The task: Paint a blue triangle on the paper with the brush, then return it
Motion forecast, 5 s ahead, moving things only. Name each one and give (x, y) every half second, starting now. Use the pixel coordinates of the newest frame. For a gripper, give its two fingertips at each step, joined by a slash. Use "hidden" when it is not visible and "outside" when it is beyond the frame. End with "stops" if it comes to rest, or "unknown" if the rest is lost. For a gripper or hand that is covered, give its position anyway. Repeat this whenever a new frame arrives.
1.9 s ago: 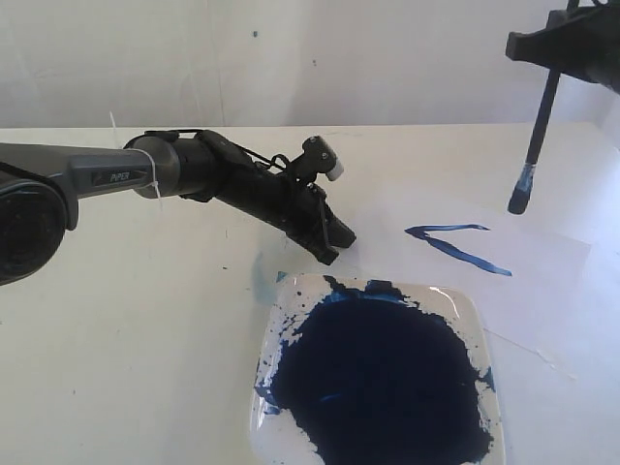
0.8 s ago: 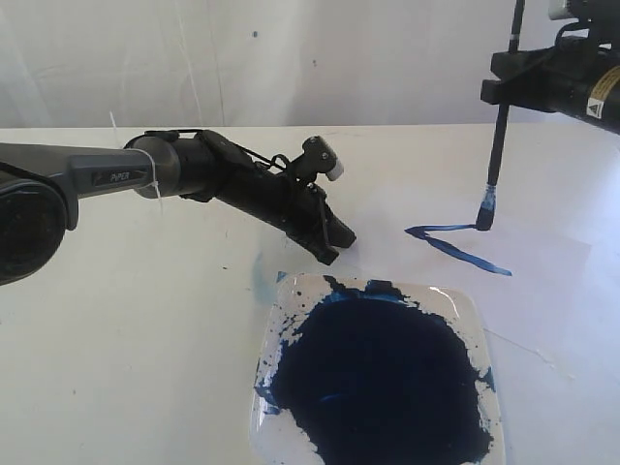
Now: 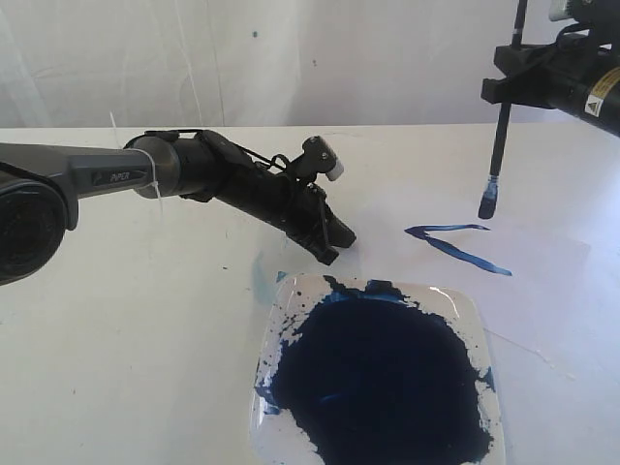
black paintbrush: (505, 101) (503, 110) (510, 114) (517, 118) (525, 121) (525, 129) (534, 135) (530, 144) (531, 121) (528, 120) (526, 126)
robot's right gripper: (499, 54)/(508, 52) (498, 64)/(507, 62) (500, 74)/(509, 73) (508, 80)/(517, 80) (519, 85)/(529, 84) (518, 94)/(527, 93) (524, 93)/(534, 92) (518, 105)/(527, 104) (531, 83)/(540, 83) (520, 81)/(529, 80) (517, 96)/(526, 95)

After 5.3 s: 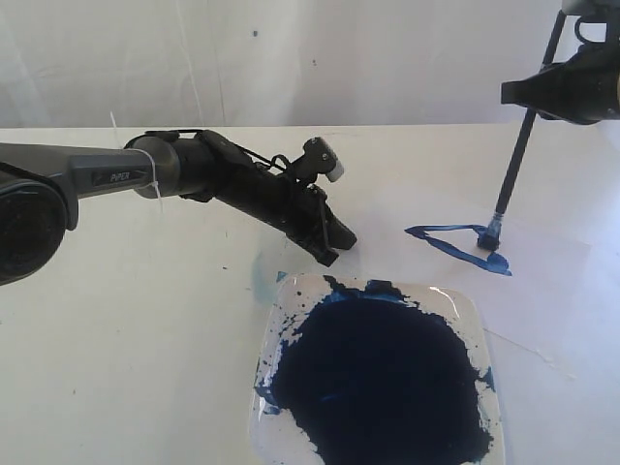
black paintbrush: (525, 131) (526, 129) (531, 100) (542, 103) (554, 115) (552, 116) (554, 135) (557, 138) (566, 146) (573, 155) (579, 163)
robot's right gripper: (516, 95)/(525, 95) (518, 91)/(527, 91) (532, 50)/(542, 49) (573, 46)/(580, 48) (556, 74)/(563, 75) (554, 77)/(561, 77) (548, 104)/(555, 104) (560, 97)/(568, 97) (570, 103)/(578, 103) (577, 107)/(585, 108) (588, 113)/(597, 113)

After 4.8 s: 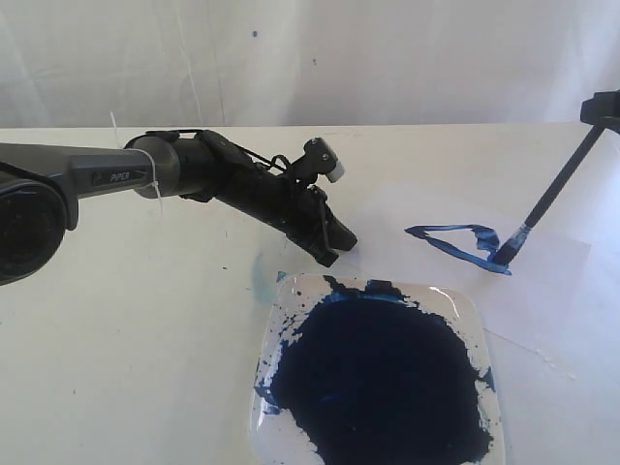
black paintbrush: (573, 161) (582, 165) (581, 165) (575, 162) (569, 154) (563, 146) (568, 139) (548, 138) (558, 122) (553, 105) (558, 132)
robot's left gripper: (353, 243)/(355, 245) (353, 243)/(355, 245) (353, 243)/(355, 245) (353, 243)/(355, 245) (353, 243)/(355, 245) (353, 243)/(355, 245) (353, 243)/(355, 245) (353, 243)/(355, 245) (353, 243)/(355, 245) (349, 236)/(350, 237) (240, 171)/(242, 172)
robot's right gripper: (582, 111)/(590, 112) (589, 116)/(597, 117) (581, 127)/(590, 128) (577, 113)/(585, 114) (570, 106)/(577, 107) (569, 96)/(576, 97) (569, 91)/(576, 92) (551, 89)/(558, 90) (570, 73)/(577, 74) (579, 36)/(586, 38) (581, 3)/(589, 5)

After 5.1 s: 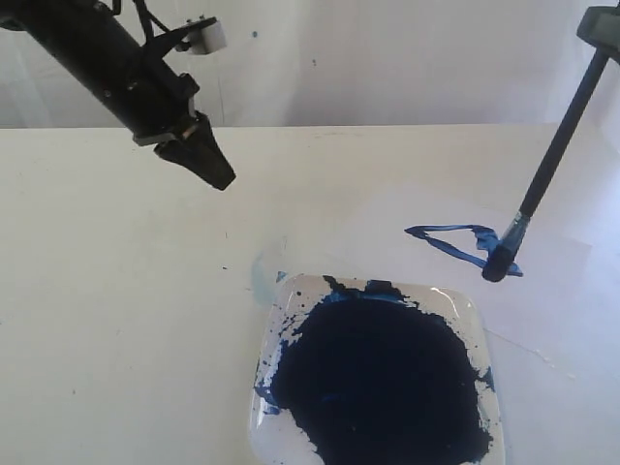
black paintbrush: (560, 140) (537, 174) (515, 208) (487, 246) (460, 280) (446, 296) (432, 312) (429, 321) (429, 324) (426, 328) (424, 328)
robot's left gripper: (228, 184)/(230, 184) (113, 219)/(115, 221) (52, 379)/(54, 382) (73, 378)/(75, 381) (81, 375)/(84, 378) stops
robot's right gripper: (585, 16)/(593, 19) (564, 29)/(570, 34) (544, 120)/(548, 128) (504, 182)/(507, 191) (483, 229)/(486, 238) (477, 261)/(480, 270) (471, 262)/(475, 271) (471, 271)/(475, 280) (474, 277)/(478, 286) (461, 269)/(480, 303) (472, 282)/(504, 313)

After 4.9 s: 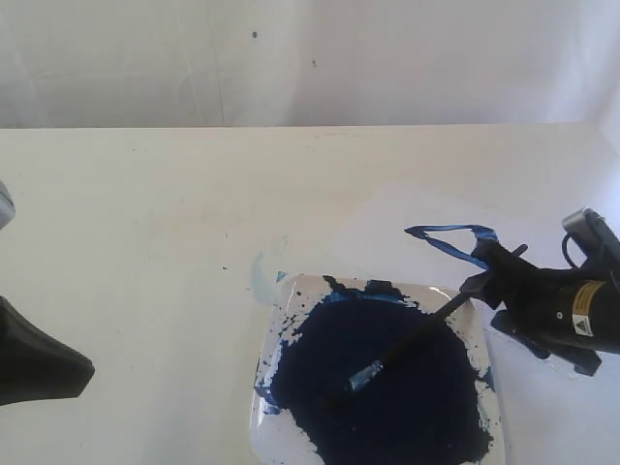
robot's left gripper: (81, 379)/(84, 382) (83, 371)/(85, 374) (83, 368)/(86, 371) (83, 368)/(86, 371) (84, 367)/(86, 370) (84, 367)/(86, 370) (85, 358)/(88, 361) stops
robot's right gripper: (463, 284)/(493, 317) (482, 237)/(499, 247) (453, 228)/(453, 228) (449, 223)/(449, 223) (609, 120)/(609, 120) outside outside outside stops

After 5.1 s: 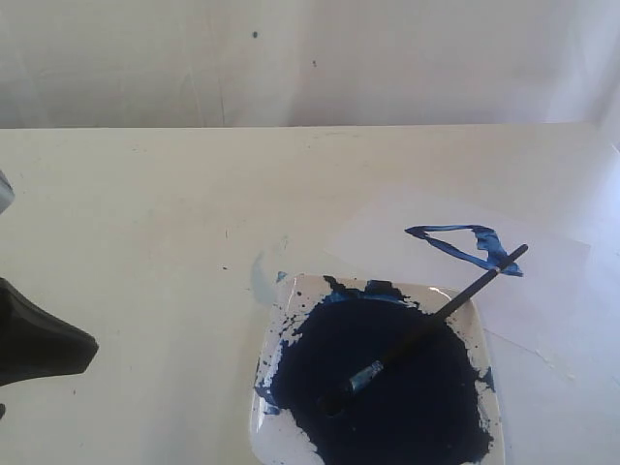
robot's left gripper: (85, 355)/(88, 358) (85, 355)/(88, 358) (85, 355)/(88, 358) (85, 355)/(88, 358) (85, 355)/(88, 358) (85, 355)/(88, 358) (4, 261)/(8, 263) outside outside outside outside

